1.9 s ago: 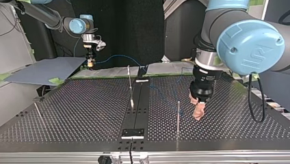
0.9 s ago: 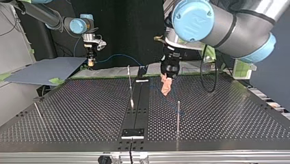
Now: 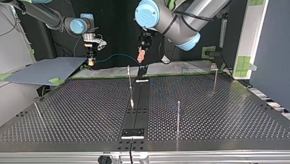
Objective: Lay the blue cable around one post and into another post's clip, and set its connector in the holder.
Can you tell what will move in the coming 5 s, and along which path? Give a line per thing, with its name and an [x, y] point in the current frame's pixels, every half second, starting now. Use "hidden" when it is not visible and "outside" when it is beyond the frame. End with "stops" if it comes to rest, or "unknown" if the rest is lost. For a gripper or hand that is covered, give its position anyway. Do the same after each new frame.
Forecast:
robot's left gripper: [142, 52] [146, 44] [150, 36] [151, 31] [146, 38] [141, 42] [137, 45] [133, 48] [132, 54] [133, 56] [132, 57]
robot's right gripper: [92, 62] [93, 62] [97, 61] [103, 62] [104, 62] [106, 62] [109, 62] [110, 63] [110, 63] [109, 63] [106, 64]

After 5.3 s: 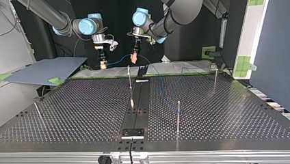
robot's left gripper: [134, 58] [133, 61] [139, 66] [144, 70] [141, 71] [139, 72] [140, 76] [140, 76] [139, 78] [141, 74] [145, 65]
robot's right gripper: [104, 66] [104, 67] [107, 67] [106, 71] [103, 73] [100, 74] [97, 75] [95, 77] [91, 76] stops

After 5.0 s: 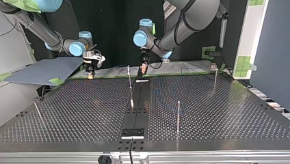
robot's left gripper: [145, 65] [139, 60] [135, 56] [136, 56] [136, 56] [136, 56] [138, 58] [151, 63] [160, 70] [164, 77] [175, 89]

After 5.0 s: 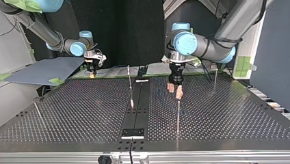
blue cable with connector: [158, 86] [158, 86] [158, 86] [158, 86] [158, 86] [158, 86] [158, 86] [157, 86] [154, 87] [149, 88] [145, 88]
robot's left gripper: [175, 89] [181, 96] [180, 95] [178, 96] [180, 104] [182, 106] [188, 108] stops
robot's right gripper: [93, 74] [93, 74] [93, 74] [93, 74] [94, 74] [94, 74] [93, 74] [89, 76] [87, 82] [74, 91] [62, 92]

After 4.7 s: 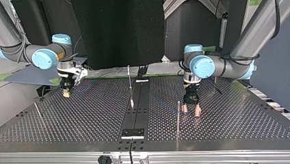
blue cable with connector: [147, 88] [144, 88] [142, 88] stops
robot's left gripper: [191, 108] [190, 108] [187, 108] [186, 108] stops
robot's right gripper: [69, 92] [55, 93] [34, 96] [23, 90] [34, 87] [28, 91] [30, 90] [32, 93] [36, 94] [36, 95] [40, 95]

